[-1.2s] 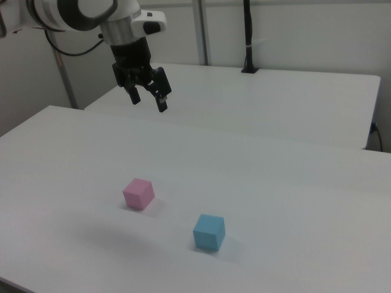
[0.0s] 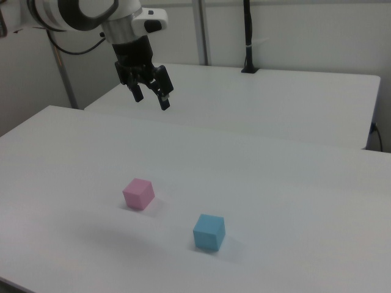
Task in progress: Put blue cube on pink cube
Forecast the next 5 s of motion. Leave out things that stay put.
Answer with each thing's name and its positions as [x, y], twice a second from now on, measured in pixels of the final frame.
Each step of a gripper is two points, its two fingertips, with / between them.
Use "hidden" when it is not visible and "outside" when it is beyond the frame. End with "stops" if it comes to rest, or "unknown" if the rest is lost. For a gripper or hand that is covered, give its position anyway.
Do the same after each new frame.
gripper: [166, 108]/[142, 101] [168, 105]/[144, 99] [165, 105]/[141, 100] [161, 106]/[137, 100] [156, 108]/[134, 99] [157, 110]/[135, 101] [167, 132]/[139, 129] [194, 183]/[165, 180] [213, 213]/[184, 207] [219, 226]/[191, 219] [228, 231]/[199, 225]

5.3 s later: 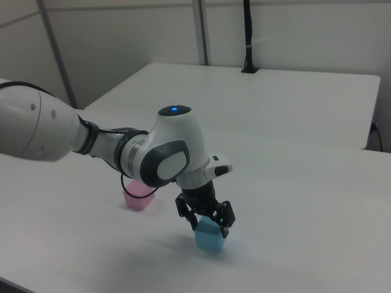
blue cube: [211, 233] [200, 209] [181, 170] [160, 145] [148, 154] [135, 163] [133, 169] [133, 175] [133, 178] stops
gripper: [226, 236]/[198, 230] [220, 221]/[201, 217] [186, 167]/[167, 161] [165, 139]/[147, 134] [142, 136]/[127, 130] [141, 163]/[126, 159] [140, 175]/[125, 173] [141, 178]/[126, 176] [143, 177]/[122, 173] [149, 135]/[126, 129] [162, 105]/[135, 100]

